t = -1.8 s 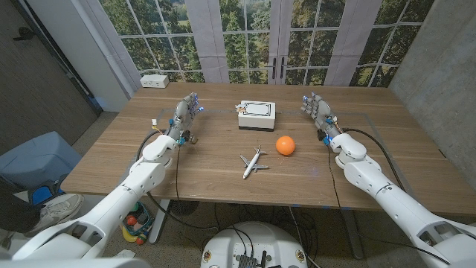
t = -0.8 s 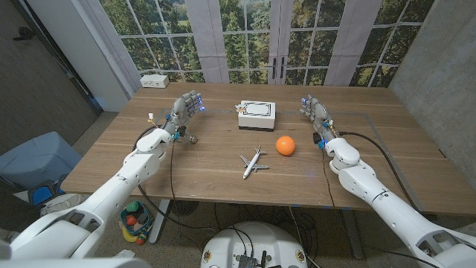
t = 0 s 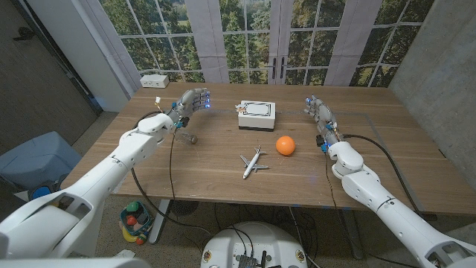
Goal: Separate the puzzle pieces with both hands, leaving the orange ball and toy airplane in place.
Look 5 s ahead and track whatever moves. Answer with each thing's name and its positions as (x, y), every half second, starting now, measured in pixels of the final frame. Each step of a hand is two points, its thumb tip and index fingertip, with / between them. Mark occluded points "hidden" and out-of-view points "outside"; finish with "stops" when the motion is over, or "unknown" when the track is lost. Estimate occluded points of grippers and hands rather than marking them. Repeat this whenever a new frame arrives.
left robot hand: (198, 93)/(206, 89) (205, 92)/(214, 89) (213, 93)/(220, 93) (219, 96)/(226, 97) (224, 98)/(231, 100) (228, 99)/(235, 102) (231, 100)/(237, 105) stops
right robot hand: (310, 101)/(313, 96) (315, 103)/(318, 97) (317, 103)/(320, 98) (320, 104)/(322, 99) (323, 105)/(325, 100) (326, 106)/(328, 101) (329, 107)/(331, 102) (332, 108)/(334, 103) stops

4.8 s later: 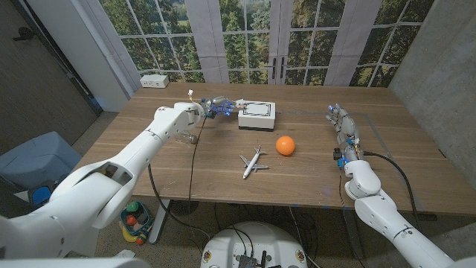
blue-grey puzzle piece: (240, 103) (236, 100) (232, 97) (232, 93) (233, 89) (235, 88) (236, 87) (238, 87) (240, 88) stops
orange patterned puzzle piece: (242, 106) (238, 103) (234, 100) (234, 96) (234, 93) (236, 92) (238, 91) (240, 91) (242, 92) (245, 92) (246, 92)
left robot hand: (237, 102)/(238, 105) (232, 100)/(234, 103) (228, 99)/(230, 101) (229, 95)/(230, 98) (229, 92)/(231, 94) (231, 90)/(233, 92) (233, 89)/(234, 91) (234, 89)/(236, 91) (237, 89)/(238, 92) (239, 90)/(239, 92) (240, 90)/(242, 92)
right robot hand: (335, 109)/(337, 104) (329, 111)/(331, 105) (324, 112)/(325, 106) (316, 111)/(316, 106) (308, 110)/(306, 106) (300, 108)/(297, 104) (293, 106)/(290, 102) (286, 105)/(284, 101) (279, 104)/(277, 100) (272, 103)/(271, 100) (267, 100)/(265, 98)

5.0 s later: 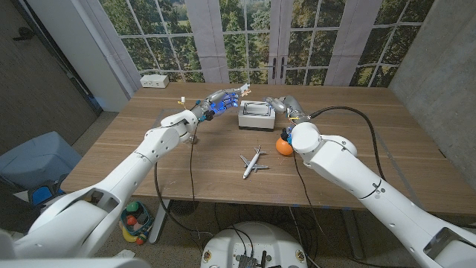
orange patterned puzzle piece: (246, 92) (247, 93) (248, 94) (249, 95) (250, 96) (252, 97) (253, 97) (253, 97) (253, 98) (256, 98) (264, 98)
right robot hand: (267, 100)/(265, 98) (263, 99)/(261, 97) (258, 98)/(257, 96) (255, 97)/(254, 97) (252, 96)/(253, 97) (251, 96)/(252, 98) (252, 96)/(253, 98) (253, 96)/(253, 98) (254, 97)/(254, 99) (257, 97)/(257, 98) (266, 97)/(266, 98)

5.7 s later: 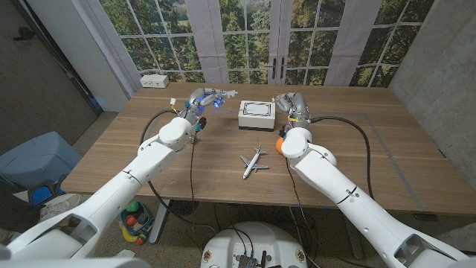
blue-grey puzzle piece: (231, 94) (226, 98) (221, 103) (220, 111) (218, 119) (216, 124) (208, 127) stops
orange patterned puzzle piece: (276, 99) (286, 104) (294, 110) (297, 118) (298, 125) (297, 130) (298, 133) stops
left robot hand: (228, 94)/(227, 96) (222, 97)/(221, 99) (218, 102)/(217, 104) (216, 109)/(214, 111) (214, 117)/(213, 118) (213, 121)/(210, 123) (207, 123)/(205, 125) (211, 117)/(207, 115) (215, 111)/(209, 105) (216, 104)/(211, 97) (210, 93)/(209, 87)
right robot hand: (277, 98)/(277, 97) (287, 104)/(287, 102) (294, 110)/(295, 108) (296, 116)/(299, 115) (297, 122)/(300, 123) (296, 127)/(300, 129) (295, 129)/(300, 131) (295, 125)/(302, 125) (295, 121)/(304, 119) (297, 117)/(302, 114) (299, 112)/(300, 108)

